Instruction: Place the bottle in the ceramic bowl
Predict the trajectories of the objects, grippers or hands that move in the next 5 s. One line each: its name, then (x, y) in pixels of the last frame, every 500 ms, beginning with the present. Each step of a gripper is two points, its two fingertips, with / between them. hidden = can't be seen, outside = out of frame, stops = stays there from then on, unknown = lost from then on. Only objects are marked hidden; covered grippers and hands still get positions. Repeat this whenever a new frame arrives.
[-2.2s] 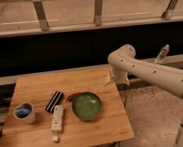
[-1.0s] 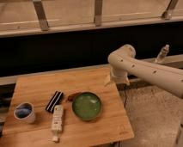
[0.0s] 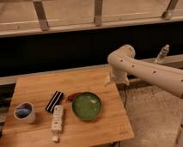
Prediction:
robot's right gripper: (106, 85)/(125, 83) (93, 83)/(112, 80) (81, 84)/(100, 79) (80, 84)/(99, 79) (61, 93)/(80, 84) (53, 99)/(73, 87) (49, 102)/(68, 89) (39, 111)/(58, 96) (46, 112)/(65, 100) (49, 112)/(69, 103) (47, 113)/(68, 104)

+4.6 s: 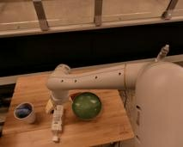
clear plastic bottle with white label: (57, 122) (57, 122) (57, 122) (57, 122) (57, 122) (57, 122) (57, 123) (56, 124) (57, 123) (65, 114) (74, 106)
robot's right gripper: (49, 112)/(69, 103) (47, 113)/(67, 104) (46, 115)/(66, 106) (44, 118)/(64, 108) (46, 121)/(65, 112) (45, 121)/(64, 112) (46, 122)/(65, 112) (51, 121)/(60, 116) (55, 119)/(56, 118) (58, 110)/(59, 110) (68, 101)/(69, 100)

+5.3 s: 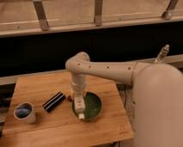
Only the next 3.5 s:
clear plastic bottle with white label: (79, 101) (90, 106) (86, 109) (86, 109) (86, 109) (87, 110) stops
robot's right gripper: (78, 97)/(79, 97) (89, 101)/(90, 101) (85, 106)/(87, 106) (85, 106)/(87, 106) (85, 106)/(87, 106) (85, 105)/(88, 104) (80, 106)/(93, 104) (77, 105)/(96, 103)

